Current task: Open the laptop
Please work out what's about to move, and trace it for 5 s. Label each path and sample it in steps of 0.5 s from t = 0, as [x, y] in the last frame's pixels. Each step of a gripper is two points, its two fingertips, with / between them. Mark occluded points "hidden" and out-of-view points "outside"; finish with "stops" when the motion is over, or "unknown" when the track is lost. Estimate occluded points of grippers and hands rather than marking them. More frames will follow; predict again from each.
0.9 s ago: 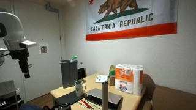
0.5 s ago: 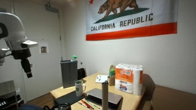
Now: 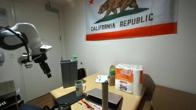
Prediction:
gripper: [50, 77]/[46, 73] [69, 85]/[63, 83] [84, 96]/[77, 94] [92, 101]/[85, 99] [91, 98]/[84, 97] [91, 99]/[85, 98] [91, 101]/[84, 100] [92, 103]/[86, 102] [96, 100]/[91, 99] [98, 100]/[93, 98] [101, 92]/[95, 91]

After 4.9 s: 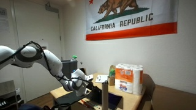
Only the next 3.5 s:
silver laptop: [104, 98] [105, 95] [105, 93] stops
gripper: [100, 93]/[95, 92] [104, 83]/[99, 83] [106, 79]/[101, 79] [109, 78]/[104, 79] [111, 79]/[106, 79] [110, 77]/[104, 78] [106, 76]/[100, 77] [104, 72]/[97, 73]

